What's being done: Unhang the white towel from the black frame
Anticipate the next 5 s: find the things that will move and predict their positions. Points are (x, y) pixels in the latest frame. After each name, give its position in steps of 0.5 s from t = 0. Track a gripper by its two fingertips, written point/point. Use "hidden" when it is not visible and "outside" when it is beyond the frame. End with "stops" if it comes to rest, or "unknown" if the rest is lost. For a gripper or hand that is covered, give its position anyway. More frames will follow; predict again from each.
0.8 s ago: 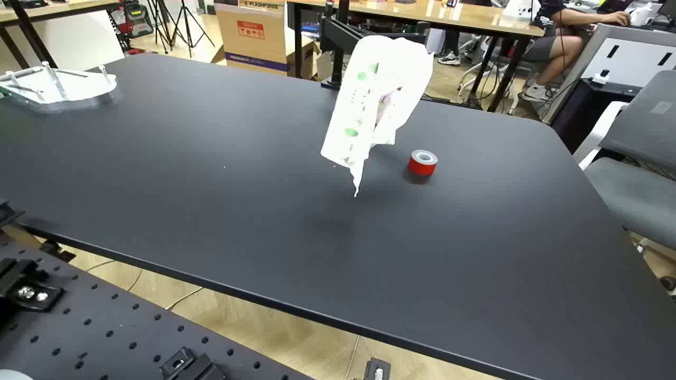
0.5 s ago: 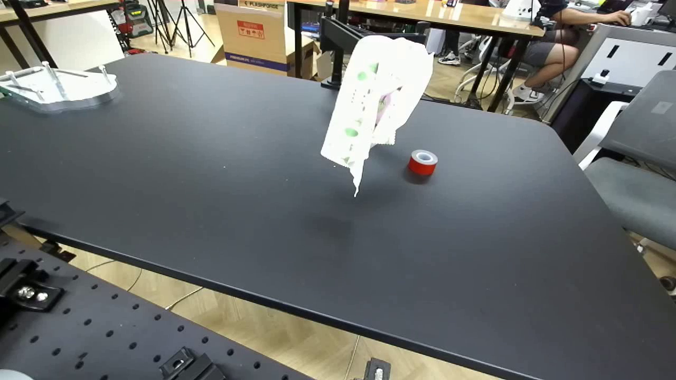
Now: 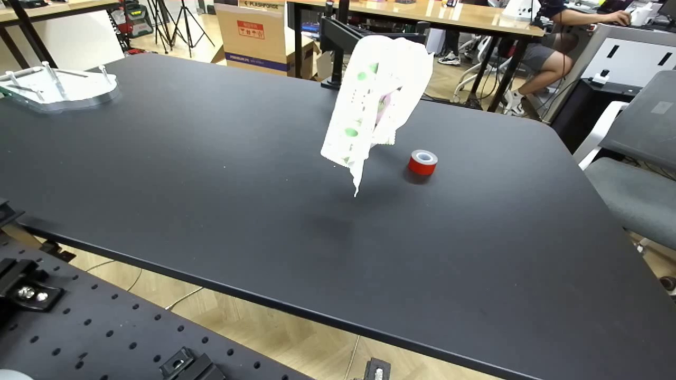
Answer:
black robot gripper: outside outside outside outside outside (416, 4)/(433, 28) (414, 17)/(432, 44) (411, 32)/(433, 57) (408, 43)/(426, 61) (405, 51)/(413, 64) outside

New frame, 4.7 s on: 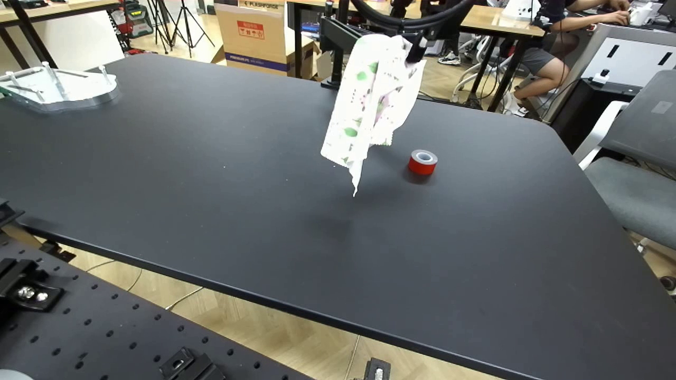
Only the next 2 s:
white patterned towel: (372, 100) (369, 90) (366, 79) (308, 44) (251, 37)

